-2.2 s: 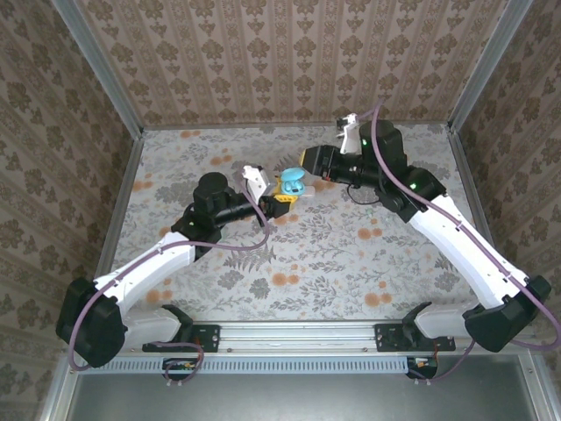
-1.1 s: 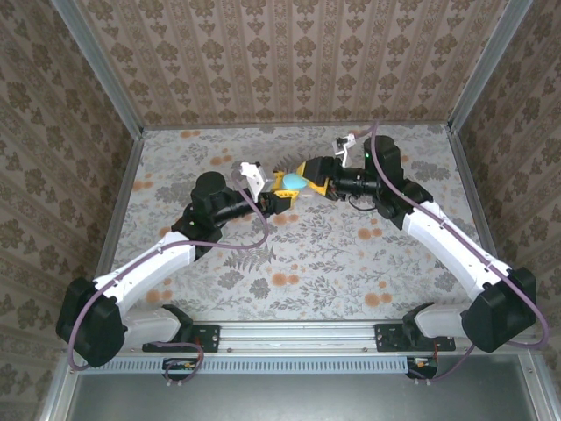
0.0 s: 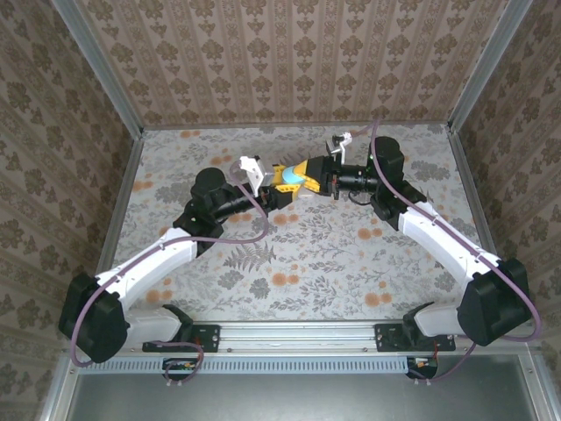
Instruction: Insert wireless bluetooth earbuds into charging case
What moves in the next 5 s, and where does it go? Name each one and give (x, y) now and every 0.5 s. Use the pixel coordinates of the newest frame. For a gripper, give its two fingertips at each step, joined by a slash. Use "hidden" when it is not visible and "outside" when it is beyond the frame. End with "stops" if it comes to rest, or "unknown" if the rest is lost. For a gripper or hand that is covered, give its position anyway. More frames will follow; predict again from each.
blue earbud charging case: (294, 176) (308, 195) (316, 208) (312, 210) stops
mint green earbud charging case: hidden hidden (217, 230) (217, 230) (217, 230) (217, 230) (217, 230) (222, 231) (247, 236) (265, 244) (267, 250)
robot's left gripper: (294, 174)/(299, 184) (277, 180)/(293, 199) (253, 179)/(274, 192) (242, 185)/(264, 194) (217, 197)/(240, 199) (196, 218)/(216, 215) (206, 228)/(226, 222) (214, 230)/(224, 226) (243, 238)/(253, 231) (260, 246)/(269, 237) (257, 251)/(271, 238)
robot's right gripper: (296, 171)/(297, 176) (316, 177)/(319, 181) (311, 206)/(316, 210) (308, 204)/(315, 210) (316, 205)/(329, 212) (310, 205)/(323, 210) (310, 204)/(324, 210) (312, 209)/(326, 214) (319, 221)/(334, 224) (330, 225)/(345, 228) (329, 226)/(344, 229)

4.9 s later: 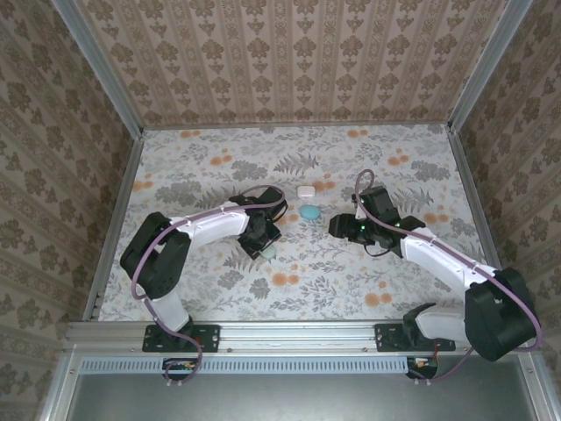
mint green earbud charging case: (267, 250) (266, 250) (265, 249) (264, 249) (267, 242) (284, 211) (288, 207) (290, 203) (292, 195) stops
robot's left gripper: (259, 252)/(271, 240) (218, 225)/(235, 209) (176, 229)/(193, 212) (177, 227)/(195, 211) (183, 220)/(201, 206) (238, 190)/(252, 188) (273, 197)/(284, 198) (283, 202)/(287, 202) (285, 195)/(287, 193) stops
robot's right gripper: (331, 227)/(346, 230) (291, 247)/(304, 239) (263, 259)/(275, 242) (262, 258)/(273, 242) (264, 256)/(270, 247) (280, 221)/(284, 209) (284, 216)/(288, 203) (284, 210)/(289, 197) (292, 208)/(299, 191) (291, 203)/(299, 186) (290, 202)/(297, 185)

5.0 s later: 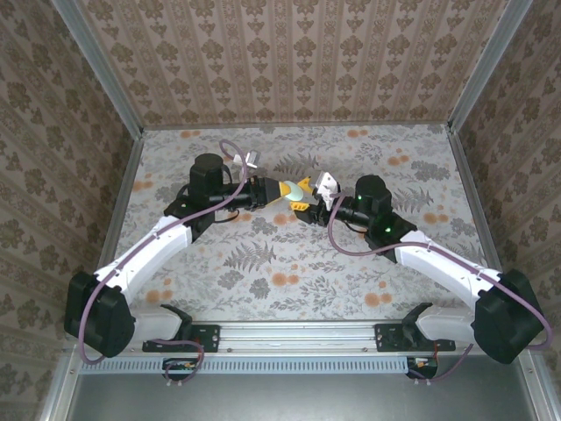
robot's left gripper: (287, 192)/(289, 190) (282, 192)/(289, 188) (269, 190)/(276, 210) (278, 189)/(283, 210) (284, 191)/(288, 207) (287, 191)/(289, 204) stops

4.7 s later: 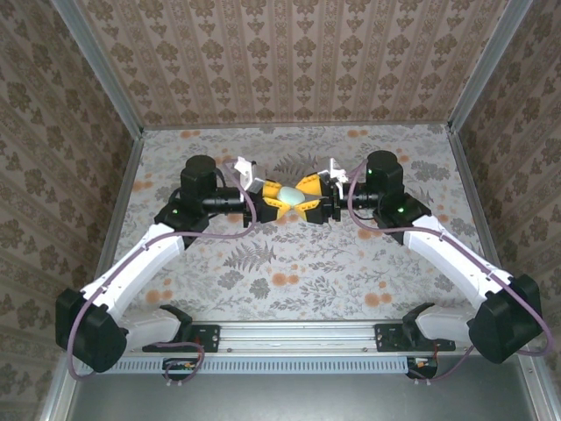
mint green earbud charging case: (291, 196) (290, 195) (289, 193) (285, 183) (284, 177) stops
pale mint earbud: (369, 211) (369, 211) (369, 211) (369, 211) (369, 211) (369, 211) (369, 211) (369, 211) (369, 211) (361, 207) (351, 202)
robot's left gripper: (288, 195)/(289, 205) (287, 194)/(288, 204) (287, 198)/(289, 207) (281, 186)/(286, 195) stops
robot's right gripper: (295, 206)/(297, 188) (296, 203)/(298, 187) (296, 187)/(303, 173) (322, 166)/(332, 168) (380, 204)/(388, 209) (370, 204)/(380, 209) (365, 205)/(375, 209) (364, 206)/(373, 210) (364, 208)/(372, 211) (365, 209)/(372, 211) (358, 205)/(362, 207)

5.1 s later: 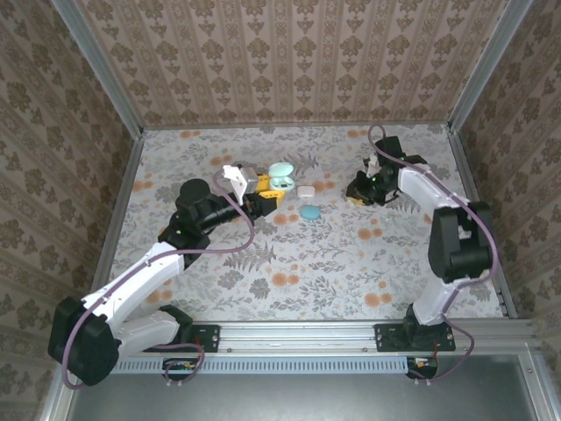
mint green earbud charging case: (281, 177) (269, 169) (272, 172) (275, 174) stops
pale mint earbud: (349, 201) (317, 183) (308, 180) hidden hidden hidden hidden hidden hidden hidden hidden
robot's left gripper: (277, 182)/(283, 190) (265, 174)/(271, 182) (268, 176)/(273, 185) (274, 180)/(279, 189) (277, 182)/(281, 191) (276, 181)/(281, 189) stops
robot's right gripper: (348, 198)/(353, 200) (316, 176)/(318, 179) (305, 172)/(306, 175) (284, 169)/(286, 169) (277, 173)/(280, 173) (273, 176)/(275, 176) (271, 169)/(274, 170) stops

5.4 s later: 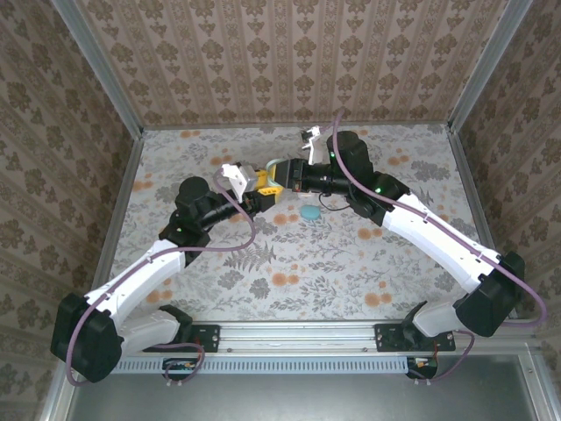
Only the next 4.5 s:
robot's right gripper: (270, 171)/(274, 172) (271, 171)/(275, 171) (271, 171)/(275, 172) (271, 171)/(276, 172) (272, 169)/(279, 171) (295, 164)/(305, 165) (400, 208)/(407, 214) (388, 218)/(396, 224) (386, 214)/(395, 220) (383, 211)/(390, 216)

